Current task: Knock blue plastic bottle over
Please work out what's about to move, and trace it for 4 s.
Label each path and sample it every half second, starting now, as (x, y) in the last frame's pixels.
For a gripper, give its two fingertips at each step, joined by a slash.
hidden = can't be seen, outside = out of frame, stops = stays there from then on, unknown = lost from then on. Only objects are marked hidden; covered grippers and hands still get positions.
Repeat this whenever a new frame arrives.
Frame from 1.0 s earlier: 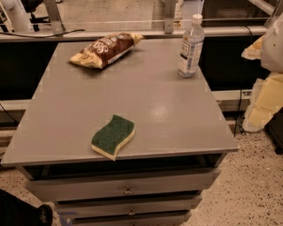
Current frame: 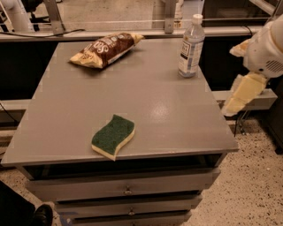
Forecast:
clear plastic bottle with blue label: (191, 49) (191, 49) (191, 49) (191, 49) (190, 49) (178, 53) (145, 68) (147, 69) (148, 71)
robot gripper: (227, 113)/(232, 52) (208, 95)/(221, 40) (194, 77)/(214, 28) (184, 68)/(211, 26) (178, 63)/(200, 30) (169, 62)/(182, 32) (154, 62)/(164, 33) (157, 68)/(164, 37) (160, 75)/(164, 41)

